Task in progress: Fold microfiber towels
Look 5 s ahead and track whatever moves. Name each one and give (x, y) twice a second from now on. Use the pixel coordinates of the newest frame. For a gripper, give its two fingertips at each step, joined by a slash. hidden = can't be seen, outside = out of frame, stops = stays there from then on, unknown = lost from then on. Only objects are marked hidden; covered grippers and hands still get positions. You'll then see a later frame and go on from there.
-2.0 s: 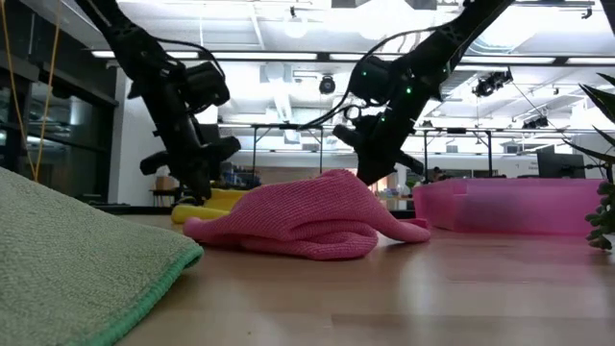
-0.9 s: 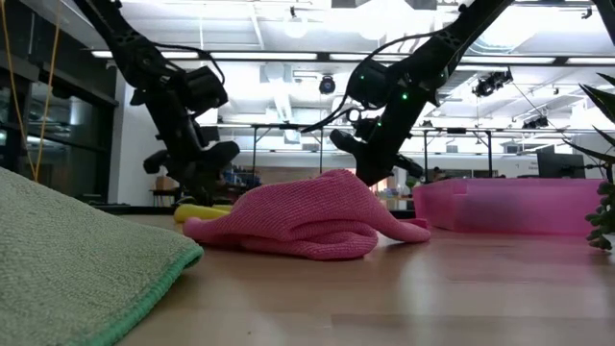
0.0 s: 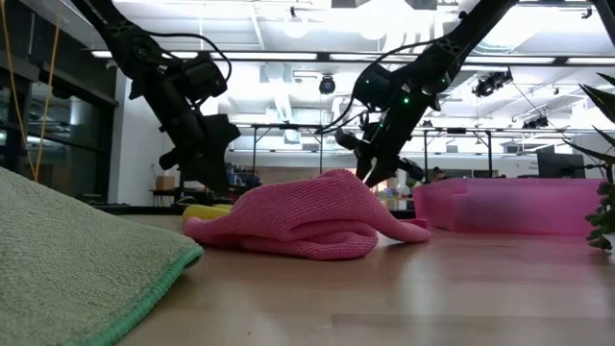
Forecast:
yellow microfiber towel: (279, 210) (279, 213) (279, 213) (278, 214) (275, 215) (265, 217) (265, 217) (265, 217) (267, 216) stops
robot's left gripper: (218, 189)/(227, 187) (224, 184)/(231, 181) (222, 176)/(226, 173) (211, 212)/(212, 212) (192, 235)/(192, 235) (156, 226)/(156, 226) (174, 179)/(174, 179) (186, 202)/(186, 202) (190, 220)/(190, 220) (208, 194)/(208, 194) (225, 156)/(225, 156)
robot's right gripper: (354, 189)/(360, 191) (348, 158)/(361, 167) (324, 182)/(327, 184) (346, 218)/(346, 218) (352, 230)/(352, 230) (366, 240)/(366, 240) (366, 240)/(366, 240) (364, 240)/(364, 240) (363, 239)/(363, 239) (362, 239)/(362, 239) (359, 228)/(359, 228)

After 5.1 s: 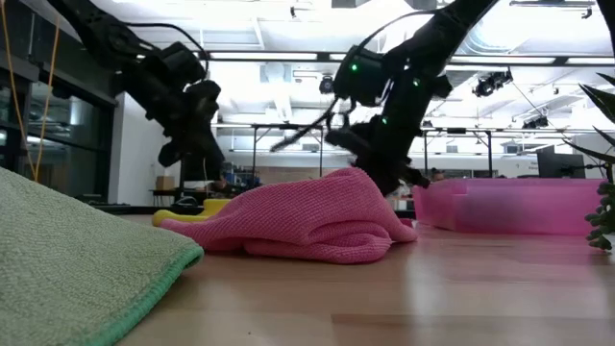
robot's left gripper: (223, 162)/(223, 162) (226, 189)/(226, 189) (227, 225)/(227, 225) (227, 226)/(227, 226) (228, 215)/(228, 215) (228, 197)/(228, 197) (207, 224)/(207, 224) (205, 221)/(205, 221) (215, 178)/(215, 178) (211, 207)/(211, 207) (206, 220)/(206, 220)
robot's right gripper: (358, 217)/(358, 217) (334, 202)/(334, 202) (321, 208)/(321, 208) (326, 207)/(326, 207) (330, 168)/(330, 168) (340, 204)/(340, 204) (354, 217)/(354, 217) (356, 214)/(356, 214) (346, 190)/(346, 190) (347, 199)/(347, 199) (355, 220)/(355, 220)

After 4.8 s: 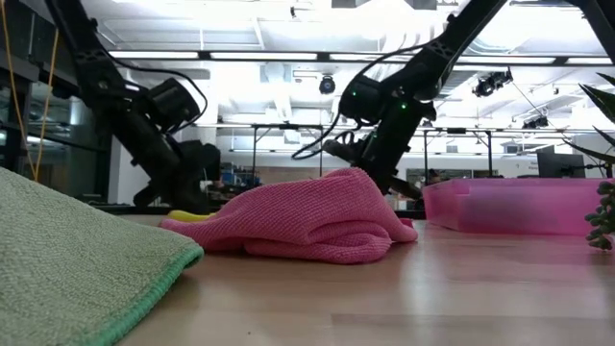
yellow microfiber towel: (279, 218) (276, 219) (275, 219) (275, 219) (275, 219) (275, 219) (275, 219) (275, 219) (275, 219) (266, 216) (266, 206)
robot's left gripper: (207, 217)/(207, 217) (204, 219)/(204, 219) (222, 196)/(222, 196) (179, 186)/(179, 186) (163, 202)/(157, 204) (162, 225)/(150, 233) (155, 229)/(154, 230) (154, 230)/(154, 230) (153, 230)/(153, 230) (121, 229)/(121, 229) (140, 189)/(140, 189)
robot's right gripper: (349, 216)/(349, 216) (359, 223)/(359, 223) (351, 186)/(351, 186) (347, 173)/(348, 174) (358, 180)/(360, 185) (358, 180)/(360, 185) (376, 213)/(366, 211) (387, 219)/(373, 215) (388, 232)/(379, 226) (397, 227)/(397, 227) (375, 187)/(375, 187)

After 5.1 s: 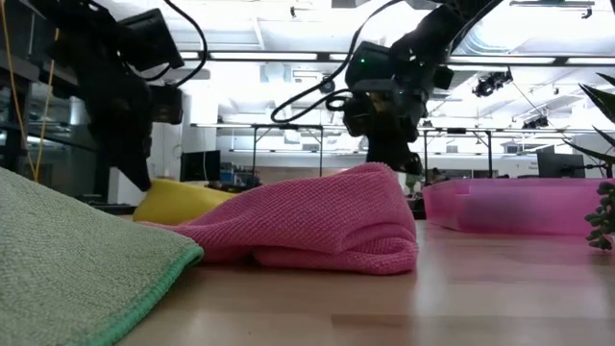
yellow microfiber towel: (266, 204) (272, 201) (272, 206) (274, 207) (275, 210) (276, 214) stops
pink plastic bin: (520, 206) (520, 206) (520, 206) (520, 206) (520, 206) (520, 206) (521, 206) (523, 206) (523, 206) (524, 206) (532, 207)
robot's left gripper: (146, 189)/(146, 189) (162, 191)/(162, 191) (164, 198)/(164, 198) (167, 196)/(168, 196) (174, 184)/(180, 183) (197, 154)/(200, 147) (186, 189)/(186, 189) (181, 218)/(181, 218) (186, 217)/(186, 217) (203, 185)/(203, 185) (182, 191)/(186, 188)
robot's right gripper: (368, 182)/(368, 182) (363, 185)/(363, 185) (358, 195)/(358, 195) (357, 195)/(358, 195) (352, 186)/(365, 191) (358, 163)/(369, 175) (362, 193)/(363, 194) (365, 215)/(365, 215) (361, 212)/(361, 212) (362, 191)/(362, 191) (381, 208)/(381, 208)

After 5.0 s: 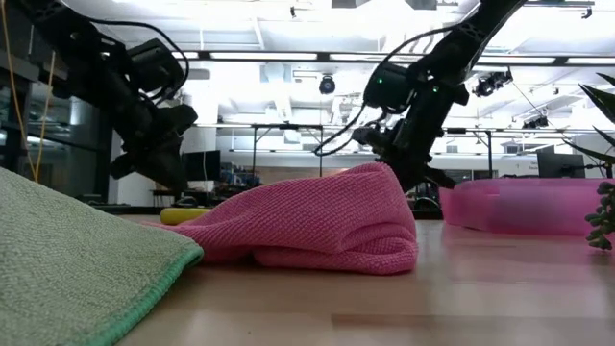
yellow microfiber towel: (279, 217) (279, 217) (279, 217) (279, 217) (279, 217) (279, 217) (276, 214) (270, 210) (265, 205) (267, 196) (267, 191)
robot's left gripper: (182, 191)/(186, 188) (180, 192)/(187, 188) (180, 192)/(187, 188) (163, 202)/(171, 197) (167, 199)/(177, 191) (169, 211)/(190, 196) (179, 226)/(201, 209) (190, 210)/(191, 209) (187, 179)/(187, 179) (205, 153)/(205, 153) (206, 133)/(206, 133)
robot's right gripper: (381, 208)/(381, 208) (382, 193)/(382, 193) (389, 217)/(389, 217) (376, 227)/(376, 227) (375, 227)/(375, 227) (375, 227)/(375, 227) (375, 228)/(375, 228) (374, 228)/(374, 228) (340, 216)/(340, 216) (367, 224)/(367, 224) (340, 211)/(340, 211)

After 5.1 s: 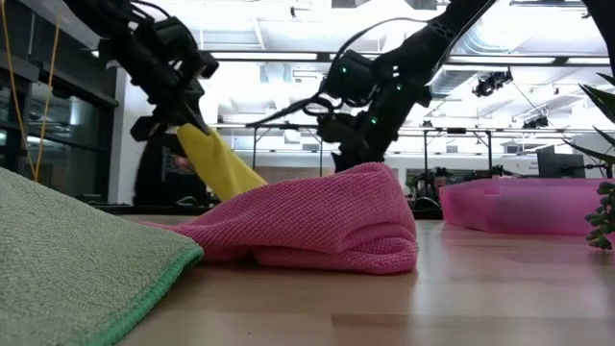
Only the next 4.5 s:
yellow microfiber towel: (267, 190) (278, 196) (290, 199) (301, 200) (313, 202) hidden hidden hidden hidden hidden
green microfiber towel: (79, 259) (79, 259) (79, 259) (79, 259) (79, 259) (73, 243) (67, 223) (71, 246) (73, 254) (73, 255)
robot's left gripper: (207, 137)/(207, 137) (234, 155)/(234, 155) (263, 165)/(263, 165) (292, 183)/(292, 183) (313, 192)/(313, 192) (319, 186)/(328, 171) (315, 161)/(321, 142) (297, 183)/(297, 182) (286, 210)/(286, 210) (286, 159)/(286, 159)
robot's right gripper: (330, 206)/(330, 206) (312, 192)/(312, 192) (325, 184)/(325, 184) (346, 193)/(346, 193) (337, 187)/(337, 187) (337, 186)/(337, 186) (347, 172)/(347, 172) (326, 172)/(326, 172) (327, 188)/(327, 188) (326, 186)/(326, 186)

